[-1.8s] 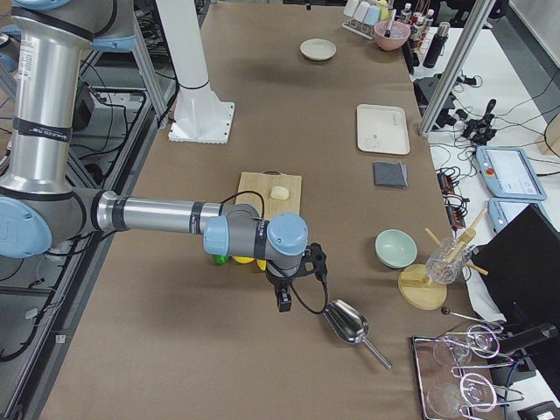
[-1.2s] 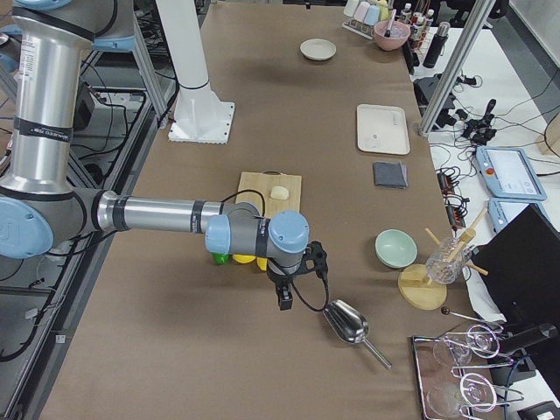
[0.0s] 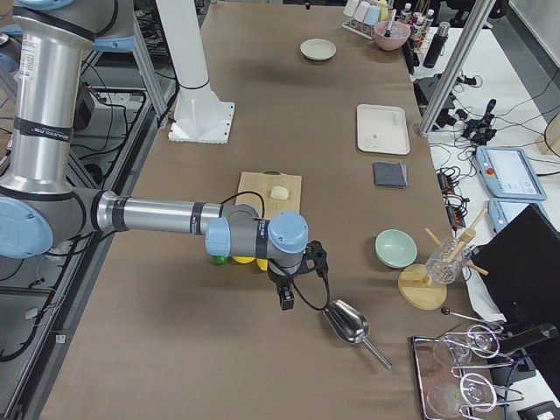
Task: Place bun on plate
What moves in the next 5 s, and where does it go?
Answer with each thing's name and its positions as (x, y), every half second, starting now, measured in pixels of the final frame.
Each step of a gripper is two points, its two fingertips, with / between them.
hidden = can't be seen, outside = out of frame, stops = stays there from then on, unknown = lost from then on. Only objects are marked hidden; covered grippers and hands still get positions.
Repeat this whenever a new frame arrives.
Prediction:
round cream plate: (318, 49) (318, 49) (318, 49) (318, 49) (318, 49) (318, 49) (318, 49) (318, 49) (317, 49) (316, 57) (316, 68)
left gripper: (287, 309)/(287, 304) (288, 307)/(288, 302) (288, 305)/(288, 300) (290, 299)/(290, 295) (293, 290)/(292, 286) (293, 287)/(293, 283) (292, 288)/(292, 283) (291, 288)/(291, 283) (293, 286)/(292, 281) (297, 259)/(297, 254) (303, 225)/(303, 219)
right gripper: (308, 10)/(308, 8) (309, 14)/(309, 11) (310, 17)/(310, 15) (313, 25)/(313, 22) (317, 35)/(317, 32) (318, 40)/(318, 37) (317, 43)/(317, 40) (316, 45)/(316, 43) (317, 45)/(317, 43) (316, 50)/(316, 48) (315, 57)/(315, 55)

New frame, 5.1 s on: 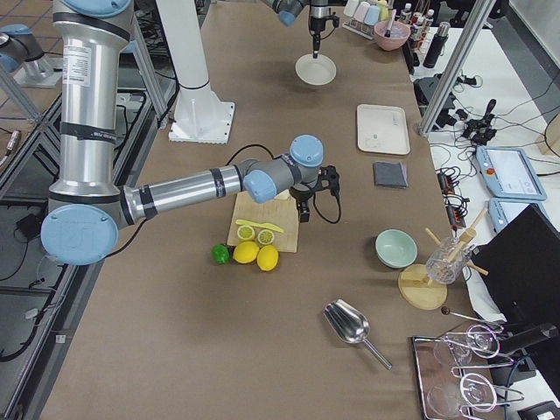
round cream plate: (316, 69) (309, 96) (303, 112) (300, 118) (298, 120) stops
pale bun: (280, 192) (280, 192) (280, 192) (280, 192) (281, 190) (282, 185) (284, 180) (287, 168) (292, 149) (297, 130) (300, 119)
left gripper: (304, 221)/(304, 215) (299, 196)/(299, 189) (293, 193)/(293, 186) (290, 195)/(290, 188) (288, 194)/(288, 187) (287, 188)/(287, 181) (286, 183)/(287, 175) (289, 171)/(290, 164) (295, 152)/(296, 146) (301, 133)/(302, 127) (305, 124)/(306, 117)
right gripper: (315, 58)/(315, 56) (308, 85)/(308, 82) (301, 100)/(301, 97) (299, 105)/(299, 103) (298, 107)/(298, 104) (300, 105)/(300, 101) (302, 103)/(302, 99) (304, 94)/(304, 90) (306, 78)/(306, 74) (307, 62)/(307, 58) (308, 52)/(308, 49)

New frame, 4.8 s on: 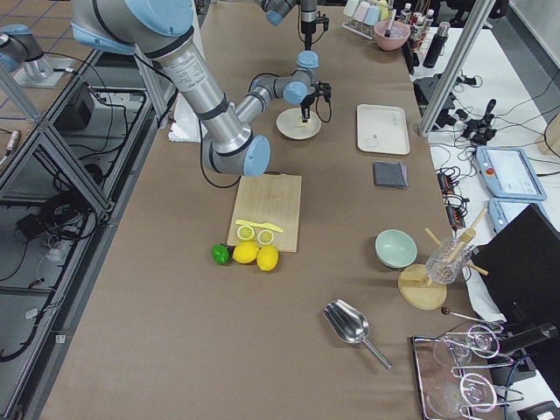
left gripper: (304, 123)/(305, 116) (305, 125)/(306, 119) (306, 128)/(307, 121) (306, 130)/(307, 123) (317, 201)/(315, 196) (326, 269)/(323, 266) (321, 297)/(317, 293) (317, 320)/(314, 316) (321, 313)/(317, 309) (324, 306)/(321, 302) (324, 305)/(320, 302)
right gripper: (308, 52)/(308, 49) (308, 52)/(308, 48) (308, 51)/(308, 48) (308, 51)/(308, 47) (304, 34)/(304, 30) (300, 18)/(300, 15) (297, 15)/(297, 12) (294, 12)/(294, 10) outside outside outside

